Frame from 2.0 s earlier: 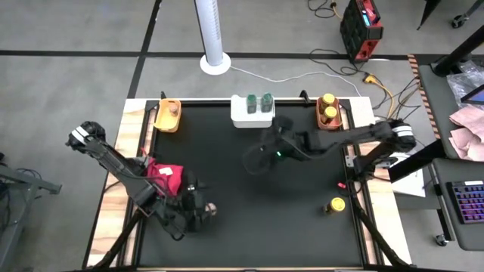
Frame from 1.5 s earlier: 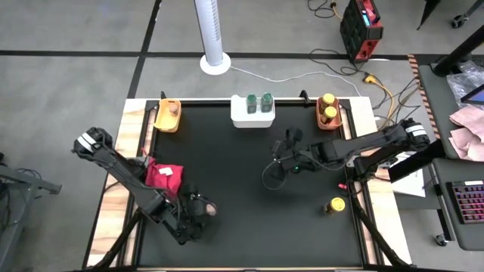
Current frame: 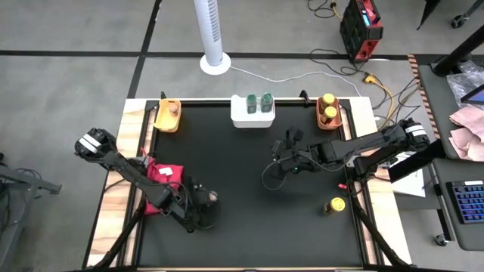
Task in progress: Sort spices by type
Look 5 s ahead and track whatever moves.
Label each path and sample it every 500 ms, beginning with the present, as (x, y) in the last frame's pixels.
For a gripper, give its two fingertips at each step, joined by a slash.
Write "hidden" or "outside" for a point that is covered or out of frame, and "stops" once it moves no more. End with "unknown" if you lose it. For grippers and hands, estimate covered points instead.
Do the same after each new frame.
small pink spice bottle: (213, 197) (200, 147) (174, 116) hidden hidden hidden hidden hidden hidden hidden hidden
left gripper: (211, 193)/(214, 202) (200, 142)/(204, 152) (171, 113)/(179, 118) (166, 114)/(175, 119) (166, 115)/(175, 121) (166, 117)/(175, 122) (166, 118)/(176, 123) (166, 118)/(176, 124) (165, 117)/(178, 123) (164, 114)/(181, 122) (166, 118)/(182, 127)
right gripper: (302, 131)/(289, 129) (300, 124)/(287, 122) (299, 123)/(287, 122) (298, 124)/(286, 122) (298, 124)/(286, 122) (298, 124)/(286, 122) (298, 124)/(286, 122) (298, 124)/(286, 122) (301, 121)/(290, 119) (312, 129)/(301, 133) (327, 172)/(316, 190)

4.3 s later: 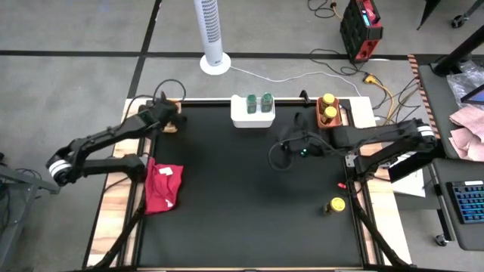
yellow-lidded spice jar: (334, 206) (334, 206) (334, 206) hidden hidden hidden (314, 189) (299, 113) (306, 94) (327, 99) (326, 103)
left gripper: (163, 113)/(181, 121) (166, 116)/(182, 124) (166, 120)/(183, 130) stops
right gripper: (306, 117)/(296, 114) (321, 147)/(310, 161) (331, 187)/(321, 206) (333, 194)/(326, 210) (335, 198)/(329, 212) (329, 194)/(325, 207) (315, 182)/(309, 194) (301, 108)/(293, 118) (309, 97)/(301, 90) (332, 101)/(321, 96) (331, 104)/(320, 100)

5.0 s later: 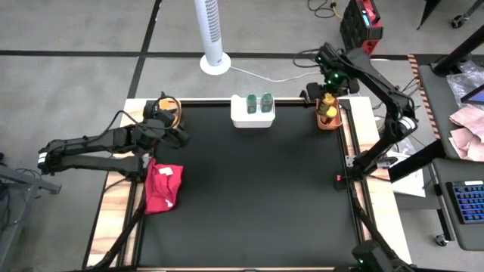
left gripper: (166, 121)/(183, 131) (166, 121)/(183, 131) (166, 121)/(183, 131) (166, 121)/(183, 131) (166, 121)/(183, 131) (166, 121)/(183, 131) (166, 121)/(183, 131) (166, 121)/(183, 131) (166, 121)/(183, 131) (166, 121)/(183, 131) (199, 138)/(204, 151)
right gripper: (331, 104)/(320, 100) (330, 98)/(319, 95) (330, 104)/(318, 100) (332, 104)/(319, 101) (333, 104)/(320, 102) (333, 104)/(320, 102) (332, 106)/(319, 104) (333, 107)/(319, 105) (336, 105)/(317, 104) (339, 99)/(318, 99) (287, 125)/(286, 139)

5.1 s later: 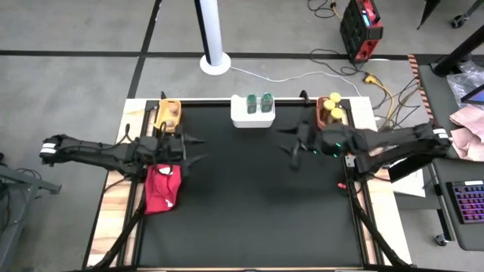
left gripper: (206, 141)/(208, 155) (184, 139)/(184, 152) (180, 142)/(180, 154) (189, 149)/(189, 158) (192, 151)/(192, 159) stops
right gripper: (277, 131)/(280, 147) (292, 138)/(294, 149) (304, 149)/(305, 156) (315, 163)/(315, 166) (312, 168)/(312, 170) stops

